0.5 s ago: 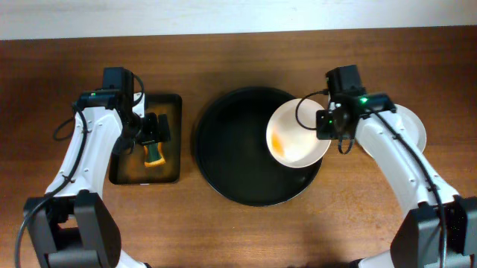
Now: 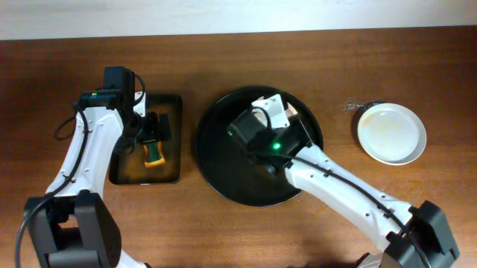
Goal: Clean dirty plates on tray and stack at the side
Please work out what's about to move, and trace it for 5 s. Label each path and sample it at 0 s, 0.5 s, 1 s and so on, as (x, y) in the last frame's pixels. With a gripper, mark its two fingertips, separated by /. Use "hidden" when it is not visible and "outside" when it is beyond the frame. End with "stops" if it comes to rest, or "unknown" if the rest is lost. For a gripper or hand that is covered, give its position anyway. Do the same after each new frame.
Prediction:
pinkish white plate: (274, 119) (293, 115) (312, 111) (404, 133) (442, 146) (460, 152) (455, 144) (450, 136) (404, 114) (377, 124) (373, 128)
pale grey-white plate: (392, 134) (392, 134) (392, 134) (392, 134) (392, 134) (390, 134) (383, 132) (375, 130) stops
robot's left gripper: (134, 144)/(169, 136) (134, 143)/(169, 135) (134, 143)/(169, 135) (135, 143)/(169, 135) (135, 143)/(169, 135) (135, 143)/(169, 135) (135, 144)/(169, 135) (135, 144)/(170, 136) (135, 145)/(170, 137) (135, 145)/(170, 137) (144, 156)/(180, 151)
robot's right gripper: (300, 121)/(300, 121) (301, 113)/(302, 113) (350, 107)/(350, 107) (451, 124)/(453, 126) (430, 134)/(434, 137) (475, 159)/outside (453, 178)/(456, 194) (448, 179)/(448, 179) (423, 134)/(423, 134) (394, 144)/(404, 153) (324, 140)/(358, 145)

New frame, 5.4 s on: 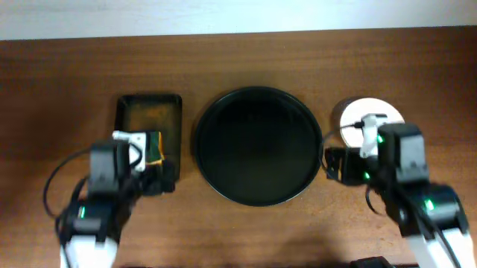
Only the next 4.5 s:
robot's left gripper: (134, 168)/(173, 165) (127, 175)/(169, 174) (128, 177)/(169, 175) (128, 177)/(169, 176) (128, 177)/(169, 176) (115, 167)/(156, 164) (117, 174)/(157, 169) stops
robot's right gripper: (326, 152)/(366, 151) (325, 165)/(364, 165) (341, 171)/(381, 167) (335, 164)/(373, 161) stops

